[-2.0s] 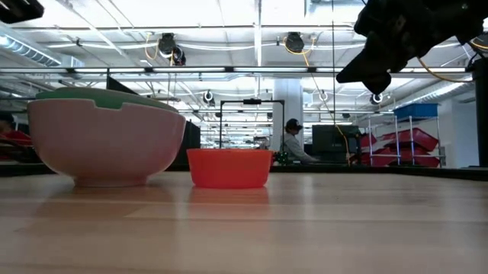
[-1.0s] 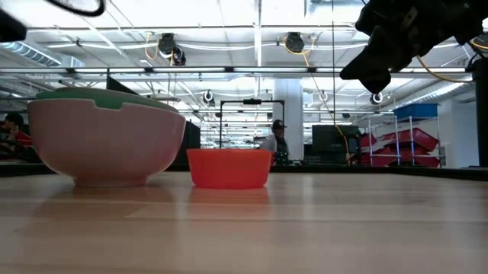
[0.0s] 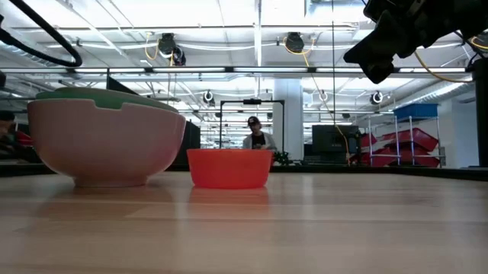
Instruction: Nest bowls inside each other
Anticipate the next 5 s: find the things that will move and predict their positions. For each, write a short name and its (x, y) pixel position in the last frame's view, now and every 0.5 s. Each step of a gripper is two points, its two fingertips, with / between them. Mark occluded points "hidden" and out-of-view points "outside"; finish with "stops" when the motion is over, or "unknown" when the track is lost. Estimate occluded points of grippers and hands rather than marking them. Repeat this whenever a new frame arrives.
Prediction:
red bowl: hidden hidden hidden (75, 22) (109, 50) (113, 76) (112, 98) (115, 112) (126, 107) stops
robot's left gripper: outside outside outside (110, 40)/(110, 40) (133, 60)/(133, 60) (141, 86)/(141, 86) (146, 104)/(146, 104) (152, 108)/(149, 106) (156, 92)/(152, 89) stops
robot's right gripper: (345, 58)/(345, 58) (345, 58)/(345, 58) (344, 57)/(344, 57) (344, 57)/(344, 57) (343, 54)/(343, 54) (339, 46)/(339, 46) (339, 45)/(339, 45) (339, 45)/(339, 45) (334, 39)/(334, 39) stops

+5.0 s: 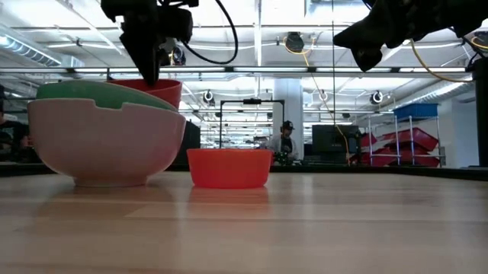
red bowl: (126, 109) (127, 109) (127, 109) (128, 110) (128, 110) (122, 109) (117, 108) stops
robot's left gripper: (156, 89)/(153, 86) (156, 71)/(154, 67) (148, 76)/(148, 76) (150, 86)/(150, 86) (156, 80)/(156, 80) (158, 83)/(158, 83) (153, 97)/(153, 97) (160, 97)/(160, 97) (152, 76)/(152, 76) (123, 83)/(123, 83) (122, 72)/(122, 72)
robot's right gripper: (334, 41)/(334, 41) (334, 42)/(334, 42) (334, 42)/(334, 42) (333, 44)/(333, 44) (330, 48)/(330, 48) (330, 48)/(330, 48) (330, 48)/(330, 48) (326, 67)/(326, 67) (278, 68)/(278, 70) (242, 104)/(245, 110) (263, 129)/(267, 135)

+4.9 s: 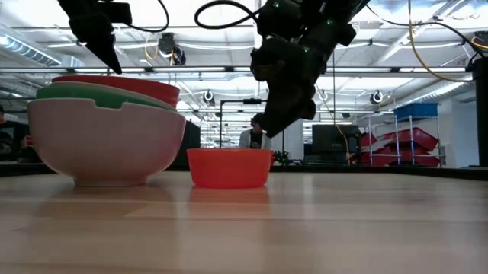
small translucent orange bowl: (230, 168) (230, 168) (227, 167) (237, 126) (202, 24) (164, 24) (136, 35) hidden hidden hidden hidden
robot's left gripper: (121, 73)/(121, 73) (128, 68)/(128, 68) (129, 67)/(129, 67) (129, 68)/(129, 68) (128, 69)/(128, 69) (125, 69)/(125, 69) (125, 69)/(125, 69) (125, 69)/(125, 69) (125, 69)/(125, 69) (125, 69)/(125, 69) (126, 98)/(126, 98)
robot's right gripper: (263, 129)/(267, 135) (260, 150)/(265, 156) (249, 165)/(253, 170) (243, 139)/(243, 139) (211, 45)/(211, 45) (177, 43)/(177, 43) (151, 64)/(151, 64) (145, 63)/(145, 63) (141, 67)/(144, 74) (141, 49)/(144, 57) outside

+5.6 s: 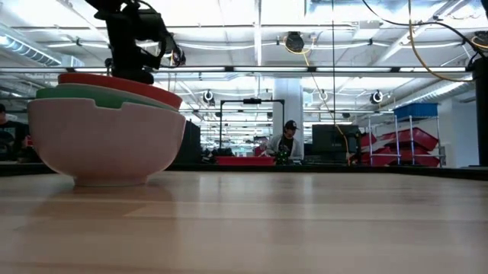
robot's left gripper: (131, 99)/(134, 102) (127, 99)/(131, 104) (128, 90)/(131, 94) (122, 89)/(124, 93) (122, 95)/(127, 98) (120, 113)/(126, 116) (121, 122)/(129, 125) (121, 136)/(128, 138) (125, 142)/(126, 142) (133, 130)/(133, 130) (139, 88)/(139, 88)
robot's right gripper: outside outside outside (309, 13)/(309, 23) (324, 32)/(324, 42) stops

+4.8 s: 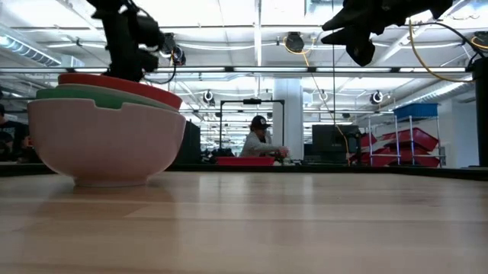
dark teal cup: hidden hidden (171, 49) (194, 21) (203, 13) (211, 42) (224, 75) (227, 88) (221, 103) (215, 120) (220, 128)
robot's left gripper: (135, 104)/(135, 104) (150, 67)/(150, 67) (173, 34)/(173, 34) outside outside (208, 21)/(208, 21) (225, 50)/(225, 50) (225, 70)/(225, 70) (216, 87)/(216, 87) (218, 95)/(218, 95) (226, 108)/(226, 108)
robot's right gripper: (322, 30)/(322, 40) (320, 27)/(320, 37) (316, 33)/(316, 43) (311, 32)/(311, 41) (311, 32)/(311, 41) (311, 32)/(311, 41) (311, 32)/(311, 42) (326, 19)/(325, 29) (347, 6)/(346, 12) stops

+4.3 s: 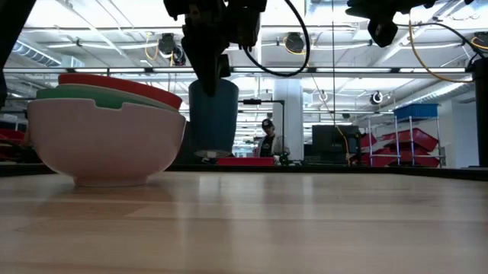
dark teal cup: (213, 117) (218, 125) (223, 133) (217, 135) (215, 135) (213, 135) (213, 135) (212, 140) (211, 141) stops
robot's left gripper: (213, 96)/(213, 96) (223, 97)/(223, 97) (229, 117)/(229, 117) (219, 118)/(219, 118) (219, 117)/(219, 117) (218, 114)/(218, 114) (217, 113)/(217, 113) (217, 115)/(217, 111) (215, 110)/(214, 105) (220, 93)/(220, 86) (240, 58)/(239, 50)

